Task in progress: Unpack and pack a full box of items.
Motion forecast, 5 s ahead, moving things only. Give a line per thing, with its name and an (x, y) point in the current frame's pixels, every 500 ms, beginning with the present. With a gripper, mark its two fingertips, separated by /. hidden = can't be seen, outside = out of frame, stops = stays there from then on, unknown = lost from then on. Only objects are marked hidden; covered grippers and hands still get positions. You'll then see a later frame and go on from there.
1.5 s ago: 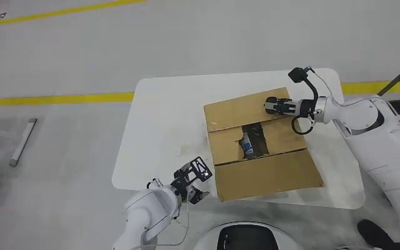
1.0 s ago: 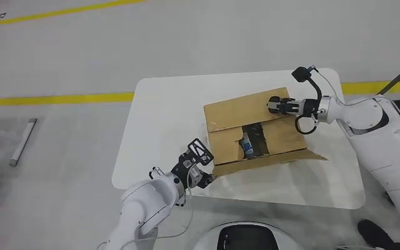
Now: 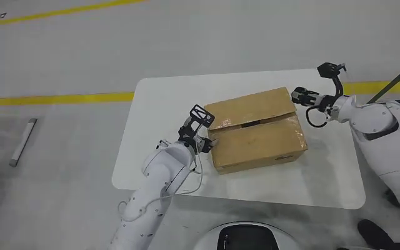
brown cardboard box: (254, 131) (251, 132) (248, 133) (246, 133) (246, 133) (247, 131) (251, 124) stops
clear tape strip: (206, 138) (202, 139) (199, 141) (198, 141) (198, 141) (198, 139) (202, 128) stops
robot's left gripper: (187, 120)/(219, 143) (185, 117)/(217, 141) (165, 123)/(201, 143) (173, 164)/(192, 172) (203, 186)/(203, 186) (209, 177)/(210, 177) (209, 162)/(210, 163) (178, 147)/(209, 169) (168, 137)/(201, 152) (170, 137)/(202, 151) (170, 135)/(201, 149)
robot's right gripper: (290, 93)/(291, 93) (282, 116)/(282, 116) (299, 105)/(299, 105) (295, 73)/(295, 73) (285, 70)/(285, 70) (281, 70)/(281, 70) (265, 82)/(265, 82) (254, 95)/(254, 95) (252, 100)/(253, 100) stops

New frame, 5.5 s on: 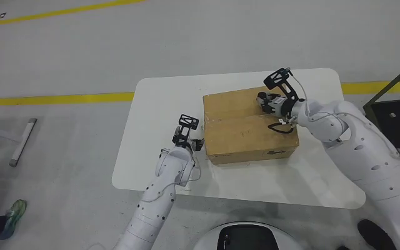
clear tape strip: (202, 128) (201, 120) (200, 112) (206, 111) (209, 111) (217, 112) (235, 114) (248, 115) stops
robot's left gripper: (176, 130)/(206, 141) (174, 115)/(208, 123) (171, 109)/(207, 115) (178, 98)/(215, 107) (177, 97)/(215, 106) (188, 90)/(228, 104) (231, 83)/(267, 109) (258, 86)/(292, 118) (193, 90)/(230, 102) (163, 113)/(163, 113) (140, 118)/(173, 119)
robot's right gripper: (256, 99)/(256, 99) (255, 99)/(255, 99) (255, 99)/(255, 99) (255, 98)/(255, 98) (252, 109)/(253, 108) (259, 98)/(259, 97) (304, 77)/(304, 77) (310, 79)/(320, 80) (296, 74)/(319, 70) (240, 94)/(241, 94) (207, 110)/(208, 109)

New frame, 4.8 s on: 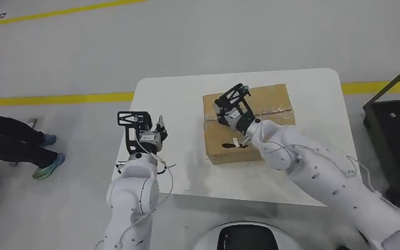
robot's left gripper: (149, 117)/(164, 117) (140, 117)/(182, 118) (148, 111)/(189, 115) (157, 106)/(196, 111) stops
robot's right gripper: (213, 105)/(213, 105) (211, 108)/(211, 108) (231, 89)/(232, 89) (281, 85)/(284, 93) (289, 76)/(294, 90) (274, 86)/(287, 93) (267, 91)/(285, 95) (264, 98)/(273, 99) (264, 101)/(264, 101) (264, 94)/(264, 94) (261, 98)/(277, 99)

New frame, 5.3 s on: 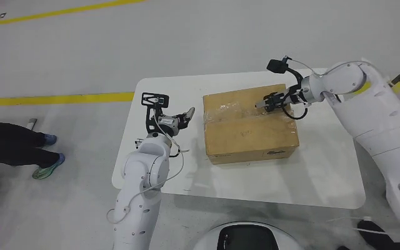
robot's left gripper: (158, 106)/(197, 111) (158, 106)/(197, 111) (158, 107)/(196, 112) (157, 107)/(196, 112) (168, 105)/(206, 114) (204, 101)/(228, 112) (232, 109)/(232, 109) (230, 114)/(233, 115) (231, 112)/(240, 117) (218, 100)/(247, 114) (163, 104)/(201, 109)
robot's right gripper: (254, 107)/(265, 105) (251, 110)/(253, 109) (239, 104)/(239, 104) (250, 100)/(250, 100) (274, 104)/(274, 104) (283, 104)/(284, 104) (281, 106)/(281, 106) (281, 105)/(281, 105) (288, 96)/(295, 99) (291, 81)/(291, 81) (286, 75)/(286, 75)

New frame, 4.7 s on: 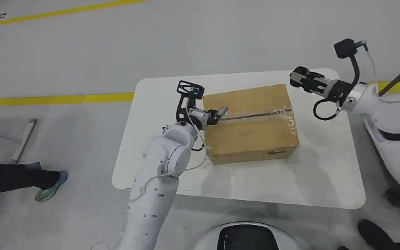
robot's left gripper: (192, 98)/(229, 110) (155, 105)/(194, 108) (151, 103)/(191, 104) (161, 102)/(200, 106) (164, 99)/(203, 104) (167, 100)/(205, 106) (170, 100)/(208, 108) (183, 101)/(222, 111) (161, 93)/(207, 98) (171, 100)/(215, 109) (171, 100)/(215, 109)
robot's right gripper: (289, 74)/(289, 74) (272, 80)/(272, 80) (226, 106)/(226, 106) (235, 108)/(235, 108) (250, 108)/(250, 108) (268, 107)/(268, 107) (285, 107)/(285, 107) (327, 82)/(327, 82) (345, 88)/(345, 87) (340, 97)/(346, 95) (324, 107)/(370, 94)

